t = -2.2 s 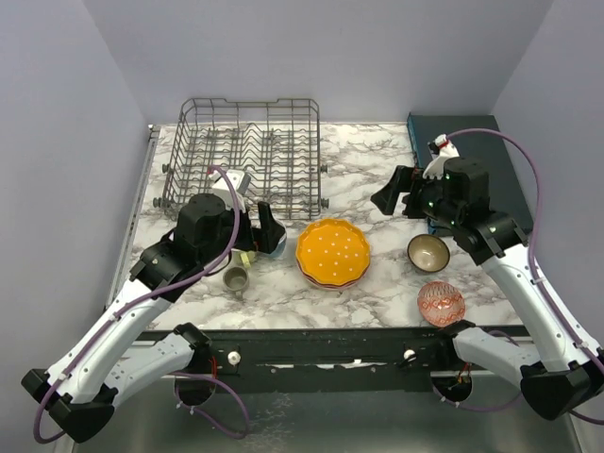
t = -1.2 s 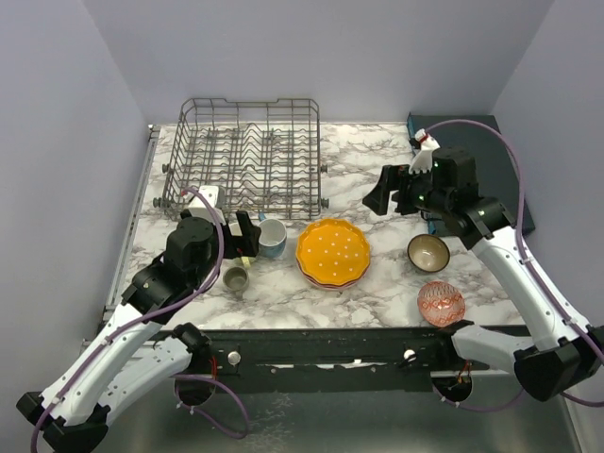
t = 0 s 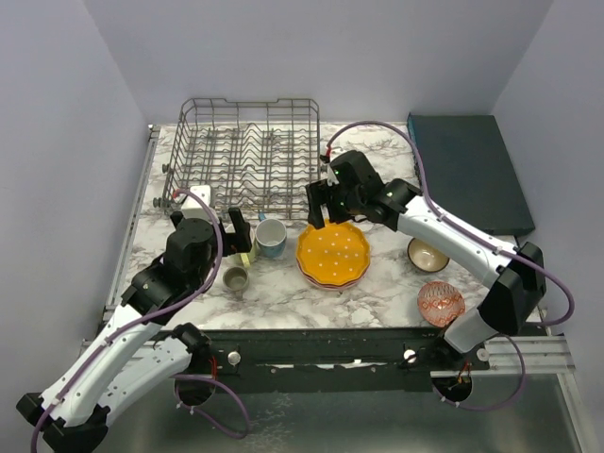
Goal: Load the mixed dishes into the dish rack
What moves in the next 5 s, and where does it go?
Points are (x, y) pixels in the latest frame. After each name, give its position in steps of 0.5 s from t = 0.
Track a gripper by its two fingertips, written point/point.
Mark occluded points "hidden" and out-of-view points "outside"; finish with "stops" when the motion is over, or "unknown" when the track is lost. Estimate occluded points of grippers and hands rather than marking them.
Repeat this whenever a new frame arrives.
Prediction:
yellow-green mug: (243, 244) (243, 244) (243, 244) (243, 244) (243, 244) (240, 241) (238, 239) (247, 236) (265, 249) (279, 256) (287, 254)
robot's left gripper: (212, 225)/(248, 224) (218, 230)/(250, 228) (213, 236)/(239, 231) (221, 241)/(235, 239) (227, 240)/(227, 240) (223, 241)/(223, 241) (218, 234)/(219, 233) (229, 231)/(230, 231) (244, 240)/(244, 239) (261, 249)/(262, 249) (275, 246)/(275, 246)
robot's right gripper: (310, 220)/(336, 211) (305, 224)/(331, 215) (311, 236)/(336, 227) (314, 239)/(339, 230) (315, 240)/(339, 231) (315, 238)/(339, 229) (310, 231)/(333, 221) (314, 228)/(337, 218) (309, 226)/(331, 216) (292, 237)/(314, 226) (295, 240)/(316, 230)

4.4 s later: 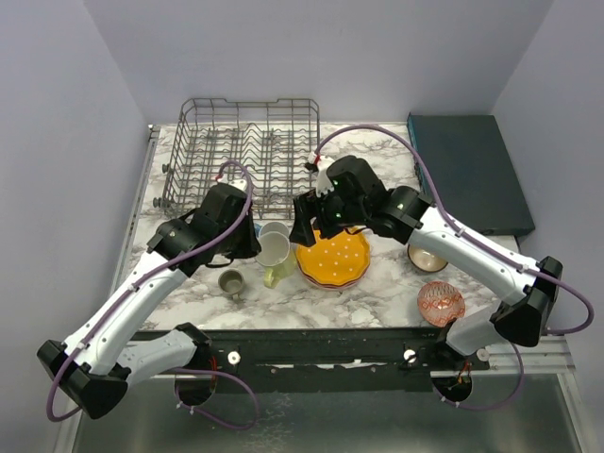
yellow-green mug: (277, 257) (285, 255) (292, 252) (296, 251) (301, 250) (310, 255) (319, 256) (329, 243) (337, 230) (331, 224) (325, 217)
robot's left gripper: (259, 248)/(260, 248) (273, 248)/(273, 248) (276, 243)/(277, 243) (282, 239)/(282, 239) (286, 237)/(288, 237) (283, 229)/(304, 231) (278, 223)/(307, 225) (266, 214)/(298, 213) (263, 215)/(288, 210) (273, 218)/(284, 208) (279, 211)/(279, 201)
robot's right gripper: (292, 237)/(314, 225) (293, 240)/(315, 229) (300, 240)/(319, 232) (304, 245)/(316, 239) (311, 244)/(313, 243) (321, 252)/(323, 251) (330, 251)/(332, 250) (347, 236)/(349, 236) (349, 226)/(350, 226) (341, 221)/(342, 220) (336, 208)/(337, 208)

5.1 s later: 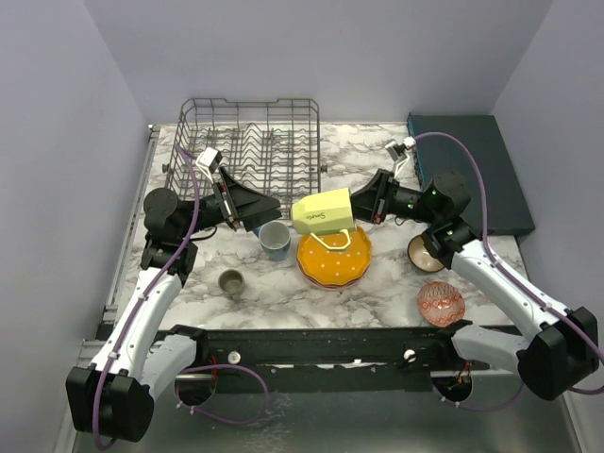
yellow-green mug: (324, 214) (309, 213) (294, 211) (282, 207) (278, 208) (276, 211) (274, 208) (272, 204) (271, 202) (275, 203) (277, 197)
robot's left gripper: (279, 210)/(278, 200) (279, 208)/(276, 198) (279, 209)/(274, 200) (278, 209)/(273, 200) (277, 205)/(272, 196) (276, 200)/(270, 190) (275, 197)/(269, 186) (273, 196)/(268, 186) (273, 195)/(268, 186) (273, 197)/(271, 188) (270, 190)/(276, 181)
robot's right gripper: (333, 206)/(333, 205) (317, 204)/(317, 204) (301, 202)/(301, 202) (290, 197)/(290, 196) (278, 202)/(278, 201) (286, 199)/(286, 198) (285, 195)/(286, 194) (284, 191)/(285, 190) (284, 191)/(285, 190) (292, 192)/(299, 185) (312, 209)/(321, 199)

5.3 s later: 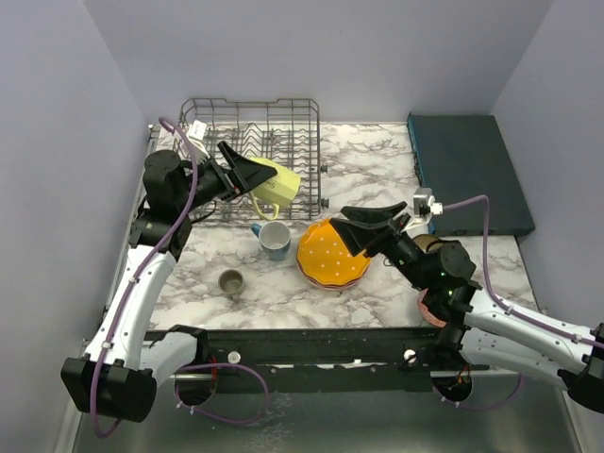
yellow-green mug: (273, 183) (252, 165) (224, 151) (205, 144) (195, 138) (201, 133) (209, 136) (210, 139) (207, 141) stops
robot's left gripper: (259, 176)/(273, 168) (231, 154)/(256, 147) (204, 140)/(234, 135) (179, 137)/(207, 129) (171, 130)/(196, 120) (177, 123)/(200, 114) (191, 127)/(214, 120) (188, 131)/(212, 125) (187, 133)/(210, 128) (185, 134)/(209, 129) (180, 131)/(207, 124)
robot's right gripper: (332, 217)/(343, 207) (350, 225)/(363, 216) (352, 233)/(366, 223) (351, 239)/(365, 229) (347, 239)/(361, 230) (344, 239)/(359, 231) (343, 239)/(359, 230) stops

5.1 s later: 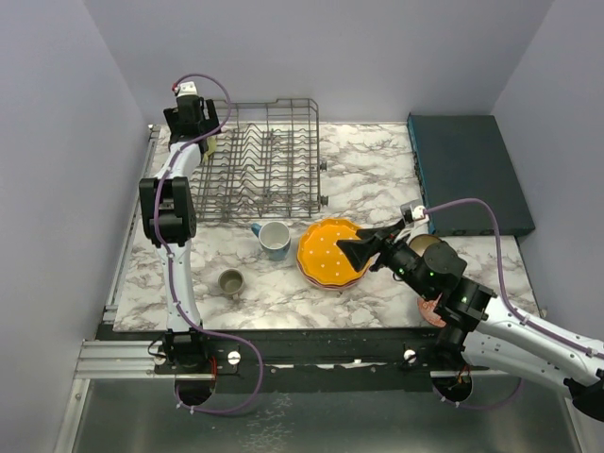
robot's left gripper: (180, 130)/(207, 123) (174, 120)/(203, 114) (168, 113)/(197, 104) (173, 111)/(202, 99) (177, 119)/(205, 104) (214, 156)/(239, 142) (227, 195)/(250, 181) (226, 218)/(251, 207) (221, 220)/(247, 209) stops
robot's right gripper: (339, 239)/(357, 230) (340, 240)/(359, 231) (342, 245)/(362, 236) (355, 246)/(376, 242) (356, 243)/(381, 240) (346, 239)/(372, 232) (326, 235)/(351, 225) (293, 225)/(315, 214) (283, 224)/(301, 214) (283, 231)/(298, 223) (281, 230)/(292, 224)

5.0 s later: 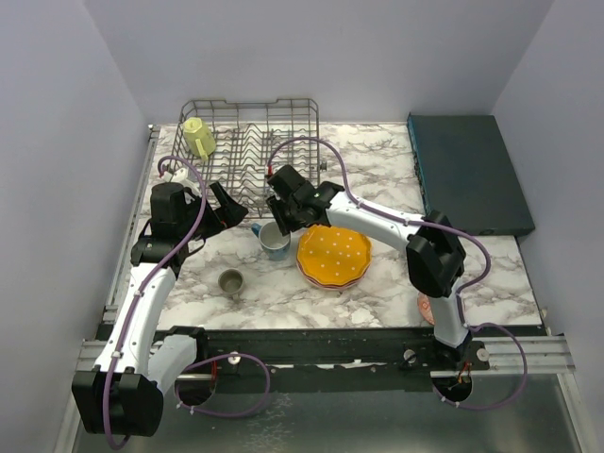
blue floral mug: (274, 240) (274, 240) (277, 242) (285, 246) (294, 250) (307, 245) (321, 238) (320, 224) (302, 211) (289, 202) (282, 199)
robot's left gripper: (220, 220)/(246, 209) (220, 220)/(246, 209) (221, 221)/(247, 210) (222, 220)/(246, 207) (224, 218)/(249, 207) (245, 208)/(264, 202) (262, 197)/(272, 195) (266, 193)/(271, 196) (268, 194)/(269, 198) stops
robot's right gripper: (281, 230)/(292, 224) (285, 234)/(289, 232) (288, 235)/(289, 235) (297, 242)/(298, 242) (305, 246)/(306, 245) (325, 244)/(326, 244) (336, 230)/(337, 230) (333, 216)/(333, 216) (314, 205)/(314, 204) (299, 195)/(299, 195) (287, 193)/(287, 193)

